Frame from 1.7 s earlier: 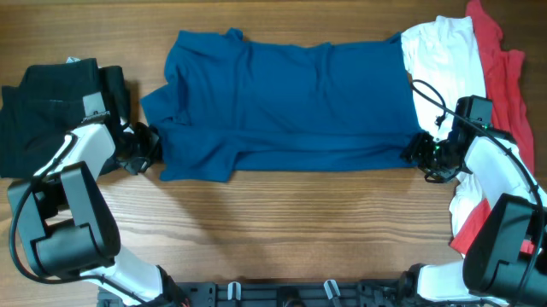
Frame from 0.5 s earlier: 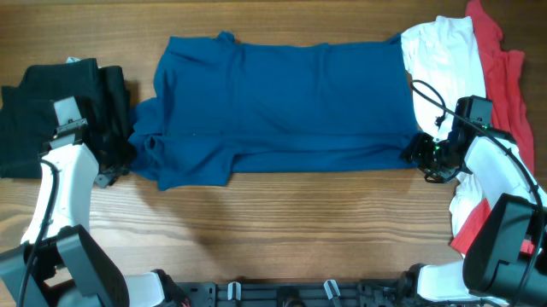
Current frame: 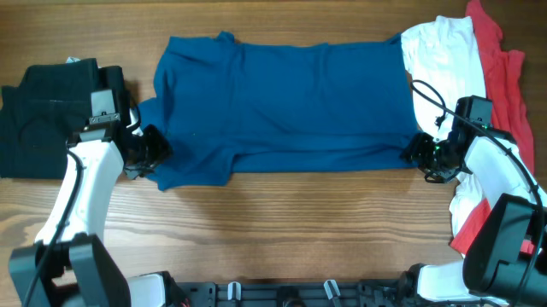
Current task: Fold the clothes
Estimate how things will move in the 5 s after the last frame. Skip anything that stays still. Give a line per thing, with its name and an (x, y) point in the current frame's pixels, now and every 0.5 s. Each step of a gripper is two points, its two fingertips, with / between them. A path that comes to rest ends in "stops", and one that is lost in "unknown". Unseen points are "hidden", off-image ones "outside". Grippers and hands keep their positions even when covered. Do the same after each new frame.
robot's left gripper: (155, 158)/(168, 149) (199, 154)/(214, 149) (219, 164)/(234, 161) (223, 159)/(224, 159) (220, 134)/(220, 134) (215, 117)/(215, 117) (215, 104)/(216, 104) (213, 105)/(216, 105) (204, 139)/(211, 138) (194, 156)/(210, 151) (225, 120)/(239, 118)
robot's right gripper: (402, 156)/(422, 168) (402, 156)/(422, 168) (402, 156)/(422, 168) (400, 155)/(420, 167) (401, 151)/(421, 163) (401, 139)/(418, 149) (405, 126)/(414, 132) (405, 125)/(410, 129) (396, 141)/(404, 147) (396, 144)/(406, 151) (396, 145)/(407, 152)

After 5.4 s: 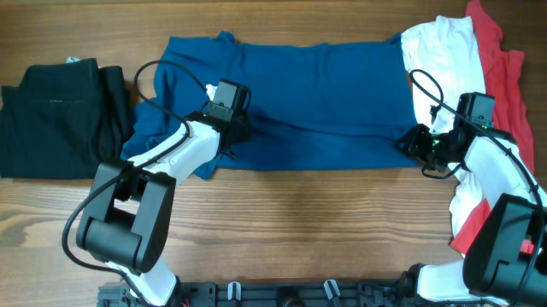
robot's left gripper: (227, 126)/(240, 123) (233, 121)/(233, 121) (235, 101)/(235, 101) (221, 97)/(242, 93) (196, 150)/(214, 146) (179, 160)/(196, 154) stops
robot's right gripper: (396, 145)/(407, 152) (396, 145)/(407, 152) (396, 145)/(407, 152) (396, 145)/(407, 152) (396, 141)/(408, 149) (400, 137)/(410, 144) (405, 135)/(405, 136) (409, 112)/(417, 120) (404, 122)/(413, 130) (412, 125)/(421, 132) (415, 102)/(425, 110)

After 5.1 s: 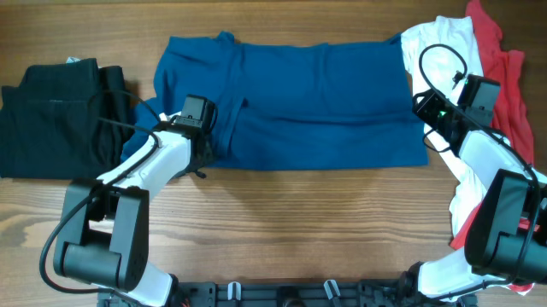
blue t-shirt: (275, 107) (275, 107) (276, 108) (283, 116) (294, 124) stops
robot's left gripper: (178, 161)/(196, 154) (178, 161)/(196, 154) (176, 167)/(194, 159) (171, 175)/(192, 167) (165, 173)/(191, 162) (179, 174)/(188, 171) (158, 179)/(167, 174) (144, 198)/(153, 193) (135, 204)/(141, 199) (148, 148)/(169, 136) (177, 72)/(199, 62)
robot's right gripper: (416, 97)/(426, 106) (397, 132)/(410, 142) (395, 137)/(410, 145) (421, 145)/(436, 157) (433, 154)/(449, 167) (433, 154)/(449, 167) (433, 154)/(449, 167) (433, 154)/(450, 168) (433, 154)/(450, 169) (444, 127)/(466, 146) (426, 122)/(450, 139)

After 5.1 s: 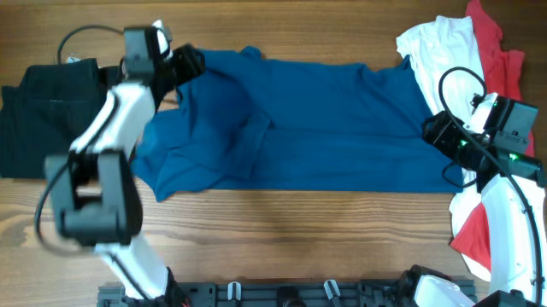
robot's left gripper: (180, 62)/(201, 53) (185, 49)/(204, 41) (204, 52)/(213, 48) (208, 64)/(209, 64) (205, 84)/(205, 84) stops
robot's right gripper: (425, 123)/(449, 140) (424, 125)/(449, 141) (424, 126)/(448, 142) (425, 129)/(446, 142) (420, 114)/(443, 125) (395, 73)/(411, 83) (392, 64)/(405, 76) (396, 66)/(410, 79) (401, 68)/(406, 73) (397, 67)/(405, 74) (400, 74)/(401, 75)

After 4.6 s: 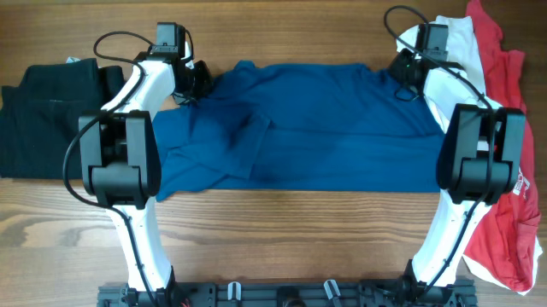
blue t-shirt: (297, 132) (297, 132) (297, 133) (297, 140) (297, 147) (298, 153) stops
robot's left gripper: (205, 86)/(205, 86) (205, 87)/(205, 87) (195, 81)/(195, 81) (178, 82)/(178, 82) (183, 120)/(183, 120) (184, 139)/(184, 139) (183, 159)/(186, 157) (181, 162)/(191, 156) (220, 117)/(235, 109) (217, 119)/(231, 109) (223, 120)/(225, 119)
robot's right gripper: (395, 68)/(404, 75) (400, 75)/(401, 75) (410, 83)/(410, 84) (435, 87)/(435, 88) (456, 118)/(456, 118) (455, 142)/(456, 142) (455, 150)/(461, 152) stops

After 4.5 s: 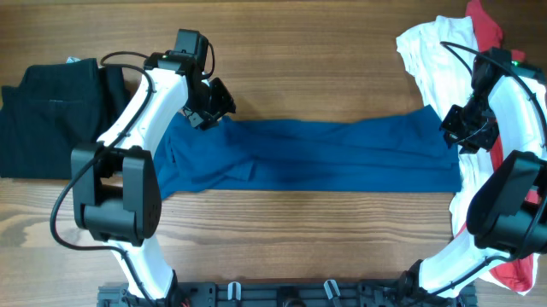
robot's left gripper: (217, 119)/(232, 109) (221, 121)/(226, 118) (233, 125)/(233, 125) (252, 131)/(252, 131) (256, 142)/(256, 142) (263, 127)/(269, 126) (234, 125)/(242, 123) (159, 122)/(167, 117) (158, 135)/(167, 129) (166, 129)/(173, 124) (169, 152)/(169, 152)

